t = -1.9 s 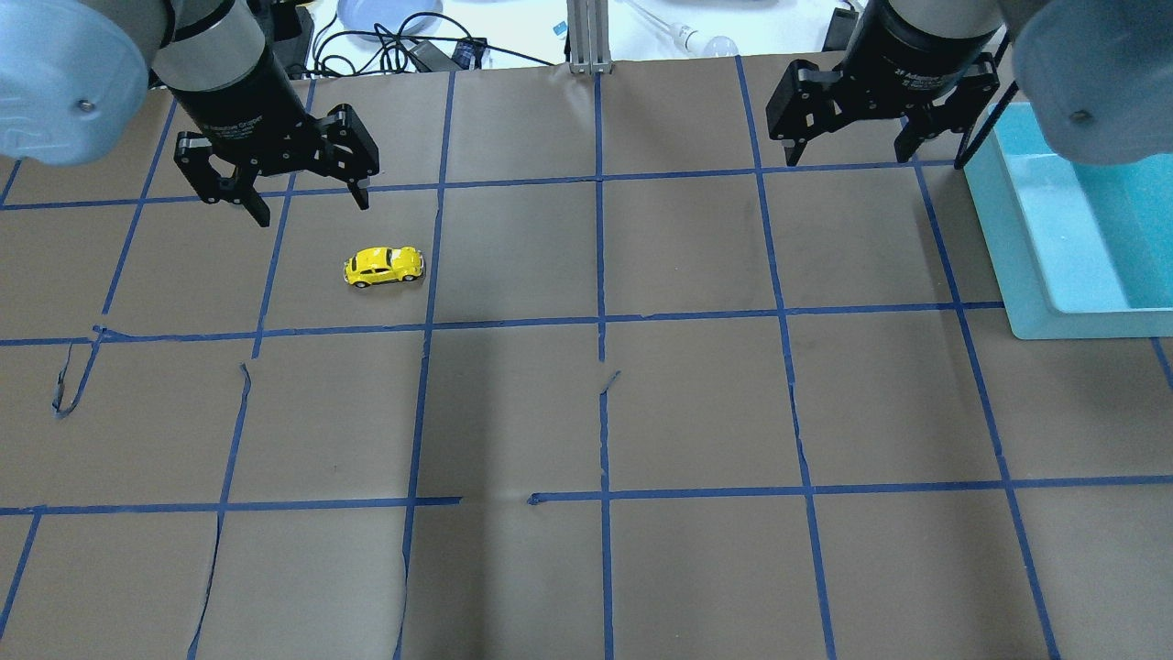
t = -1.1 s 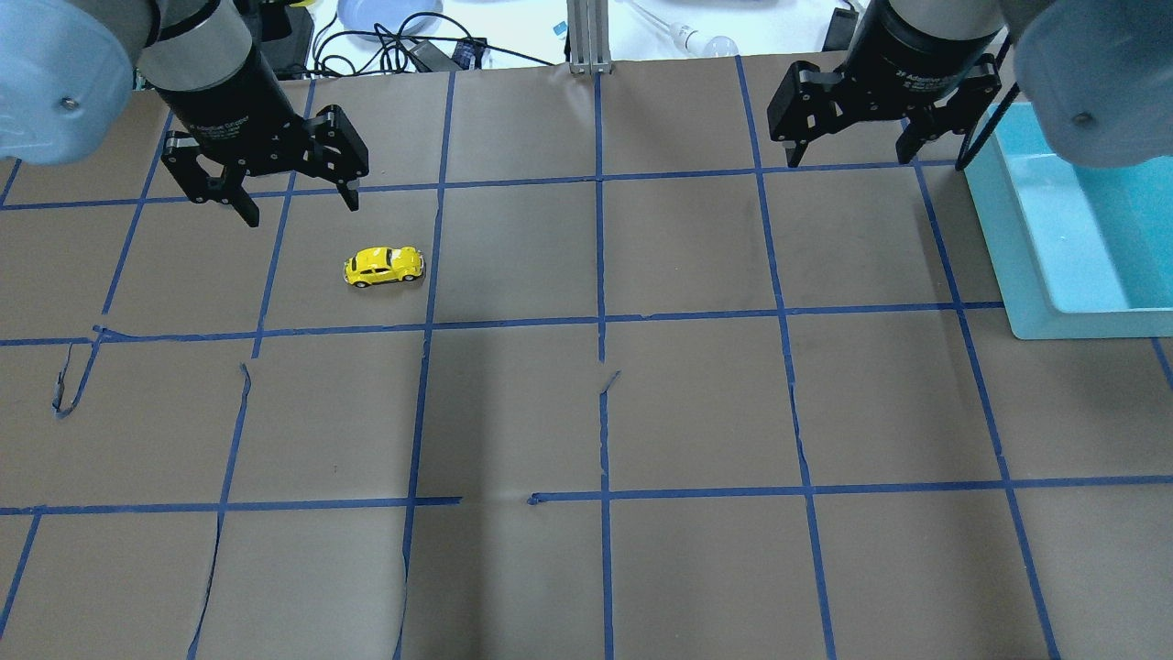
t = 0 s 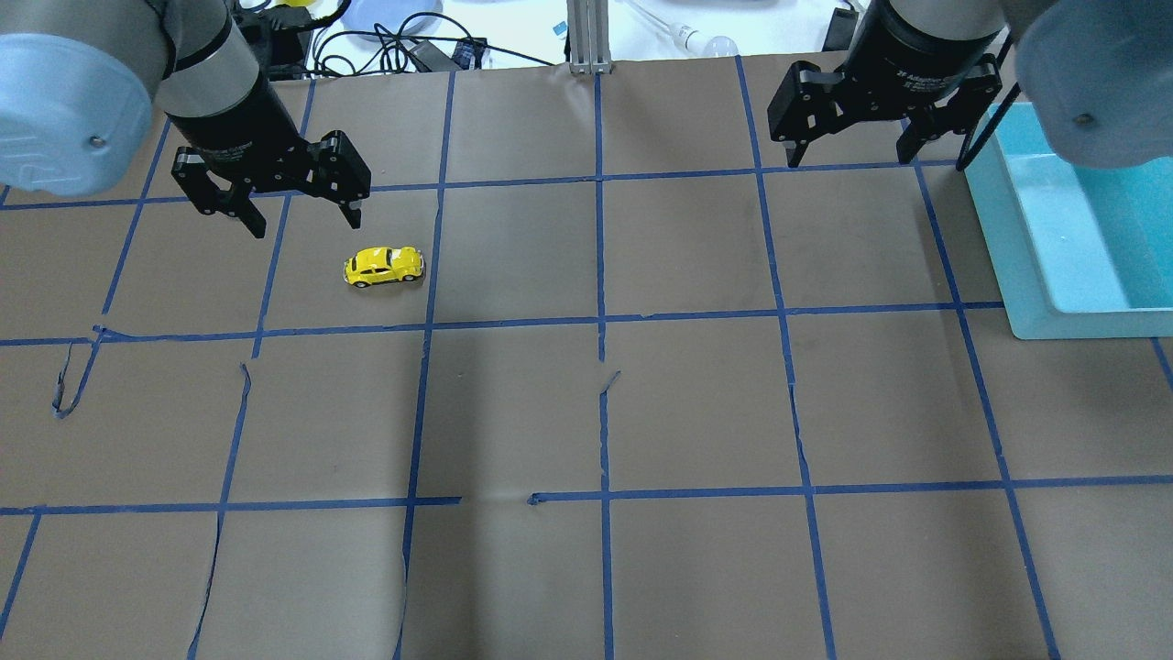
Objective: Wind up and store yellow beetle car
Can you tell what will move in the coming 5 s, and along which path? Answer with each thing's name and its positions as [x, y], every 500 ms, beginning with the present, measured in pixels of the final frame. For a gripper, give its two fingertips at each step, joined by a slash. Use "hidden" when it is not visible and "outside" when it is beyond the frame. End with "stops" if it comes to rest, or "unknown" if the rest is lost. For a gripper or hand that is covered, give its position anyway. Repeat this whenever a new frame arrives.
robot's left gripper: [268, 232]/[354, 221] [265, 226]/[351, 215] [257, 211]/[346, 200] [261, 220]/[348, 209] [254, 216]/[329, 178] [299, 247]/[336, 187] [327, 269]/[344, 210] [344, 271]/[354, 214] [358, 281]/[364, 228] [368, 288]/[373, 236] [373, 294]/[378, 243]

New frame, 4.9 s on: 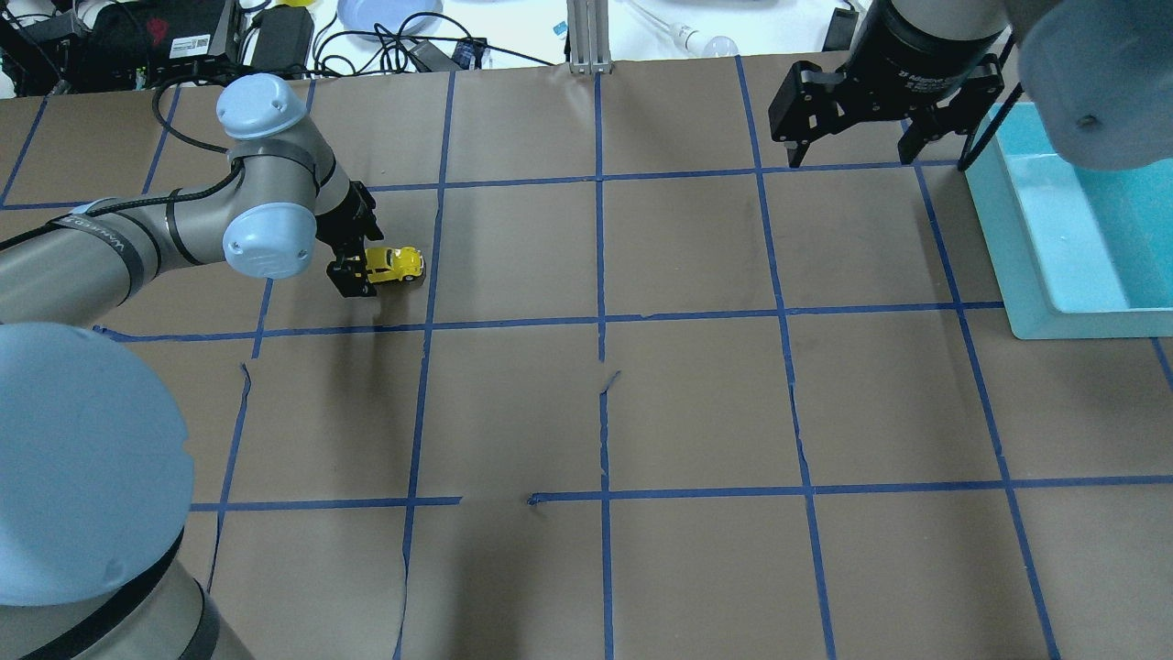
yellow toy beetle car: [383, 268] [388, 261] [418, 257] [452, 253] [470, 255] [462, 261] [453, 259] [433, 260] [414, 261] [393, 262] [372, 260]
robot's left gripper: [373, 293]/[378, 242] [375, 281]/[379, 239] [395, 260]/[396, 235] [449, 249]/[450, 223] [458, 269]/[461, 244] [452, 272]/[455, 247] [444, 270]/[447, 245] [430, 269]/[434, 244] [411, 269]/[416, 244] [384, 272]/[390, 247] [354, 271]/[360, 247]

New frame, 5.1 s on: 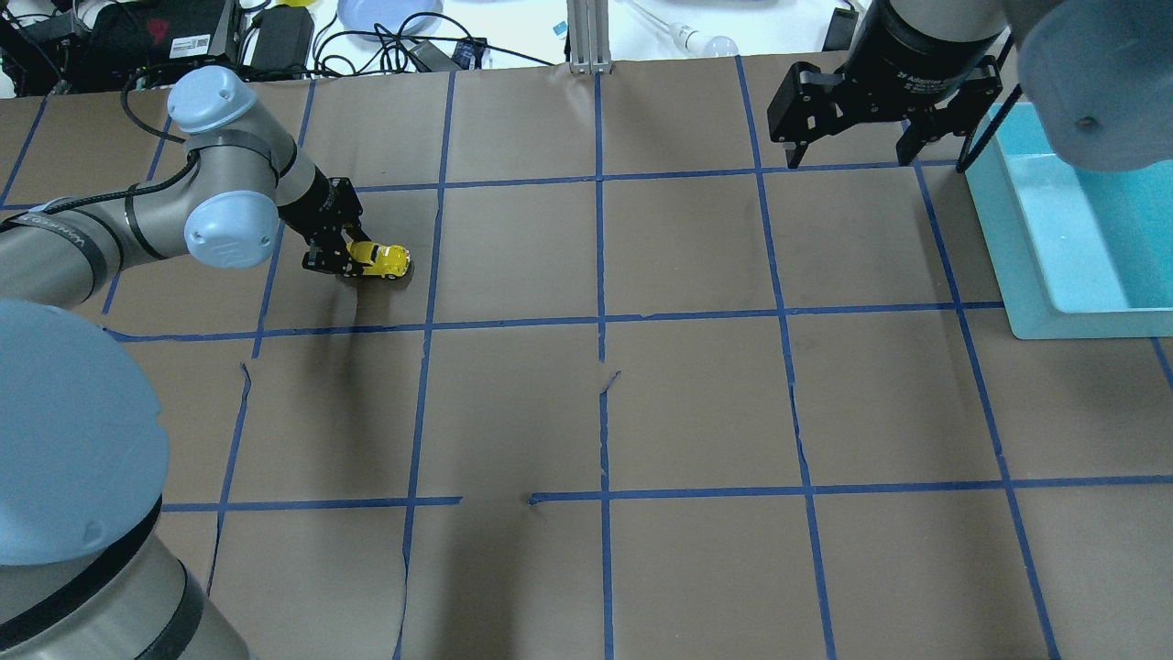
yellow toy beetle car: [372, 260] [330, 263] [305, 264] [280, 266] [280, 266] [281, 266] [282, 266] [305, 260] [374, 241] [422, 242] [415, 251]
robot's left gripper: [346, 272]/[353, 247] [318, 275]/[324, 250] [289, 278]/[295, 254] [266, 277]/[272, 253] [258, 275]/[271, 222] [263, 283]/[277, 231] [272, 284]/[282, 245] [283, 271]/[289, 247] [372, 249]/[376, 224] [425, 253]/[429, 228] [415, 262]/[420, 238]

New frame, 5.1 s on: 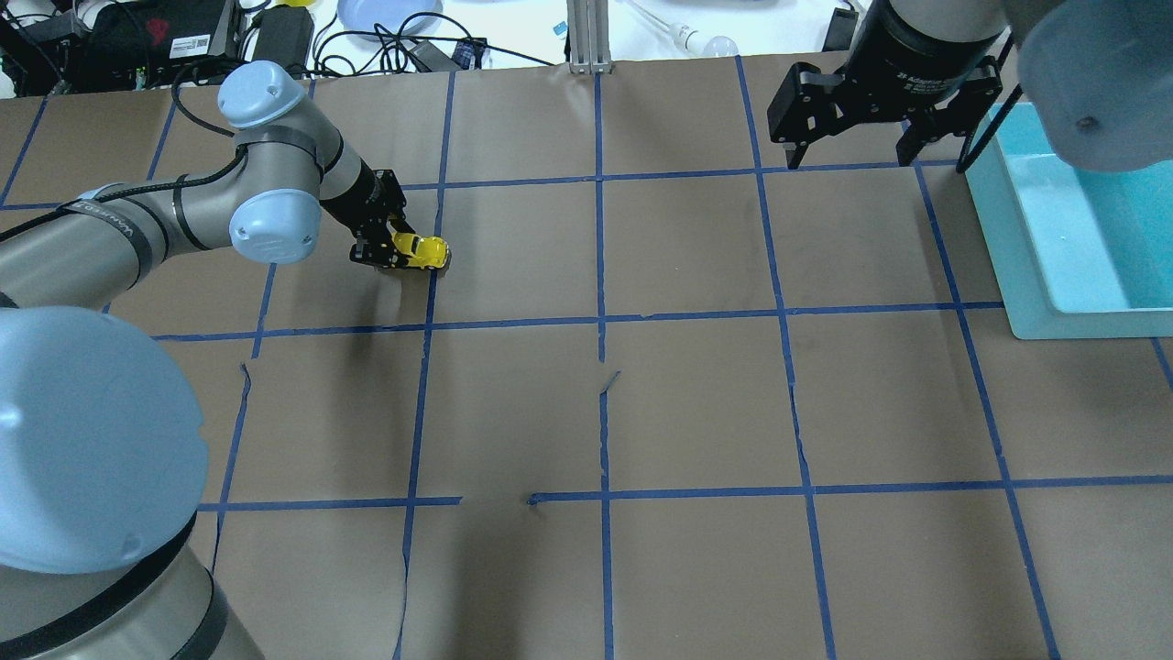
yellow toy beetle car: [411, 253] [384, 252] [337, 254] [385, 259] [530, 264] [674, 268] [777, 269] [919, 269] [951, 269] stops
robot's left gripper: [406, 264]/[411, 239] [364, 262]/[370, 238] [324, 267]/[330, 243] [296, 269]/[306, 224] [284, 246]/[300, 190] [286, 206]/[334, 156] [208, 184]/[289, 156] [181, 197]/[273, 178] [229, 200]/[324, 194] [258, 221]/[353, 214] [261, 234]/[354, 235]
robot's right gripper: [795, 161]/[896, 158] [795, 161]/[896, 158] [795, 161]/[896, 159] [795, 161]/[896, 158] [795, 160]/[896, 158] [796, 161]/[897, 158] [798, 164]/[898, 155] [799, 186]/[893, 162] [837, 186]/[912, 144] [900, 194]/[933, 136] [939, 213]/[932, 153]

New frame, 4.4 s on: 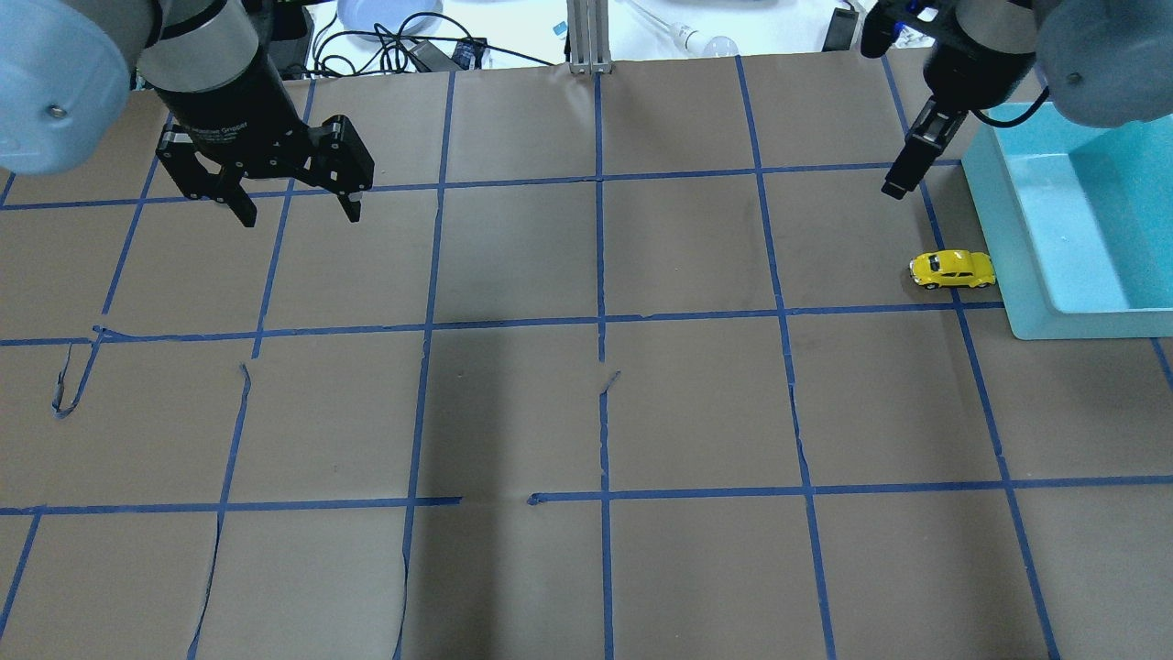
yellow toy beetle car: [951, 269] [951, 269] [951, 269] [951, 269] [951, 269] [951, 270] [952, 271] [953, 270] [950, 242] [989, 193] [1073, 172]
robot's left gripper: [258, 219]/[352, 212] [261, 234]/[354, 233] [261, 240]/[352, 243] [246, 252]/[337, 249] stops
robot's right gripper: [892, 192]/[929, 135] [936, 210]/[931, 150] [958, 256]/[947, 198] [954, 279]/[936, 223] [958, 280]/[938, 225] [976, 289]/[959, 234] [968, 295]/[954, 245] [960, 285]/[953, 254] [955, 258]/[949, 230] [989, 192]/[979, 163] [1109, 182]/[1088, 156]

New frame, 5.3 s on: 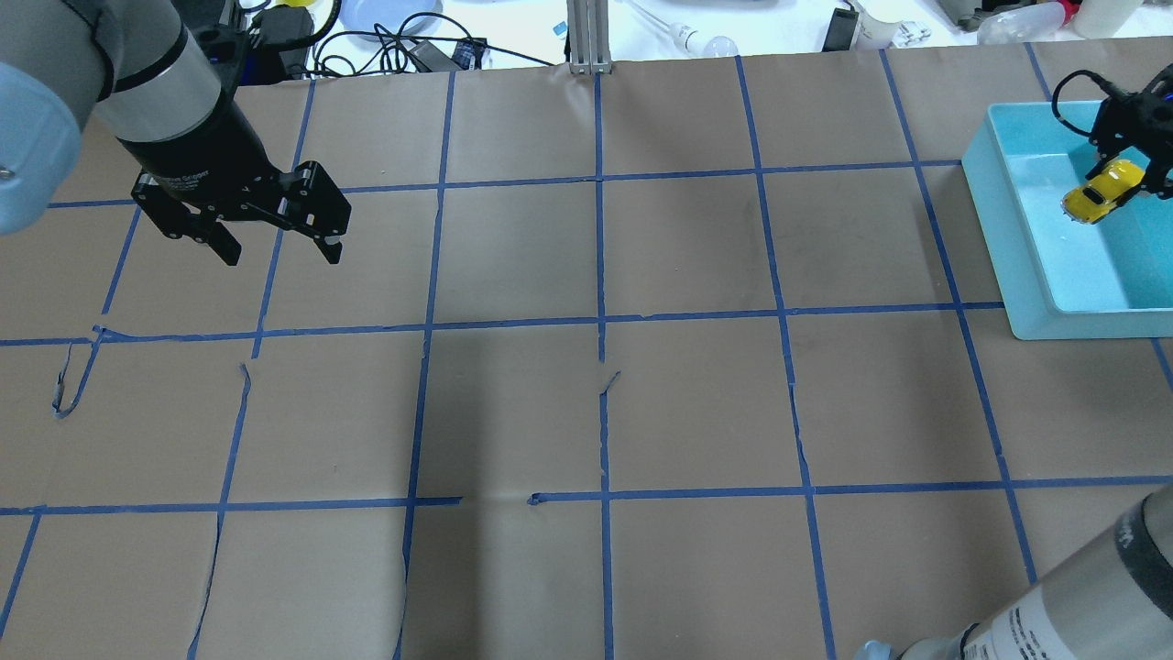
yellow toy beetle car: [1103, 191] [1100, 207] [1088, 239] [1082, 243] [1076, 246] stops
robot's right gripper: [1124, 198]/[1097, 176] [1121, 209]/[1087, 196] [1109, 238]/[1075, 230] [1105, 237]/[1072, 233] [1109, 239]/[1062, 233] [1147, 228]/[1075, 211] [1133, 203]/[1062, 158] [967, 180]/[928, 116] [847, 172]/[863, 102] [825, 150]/[906, 117] [808, 147]/[902, 142]

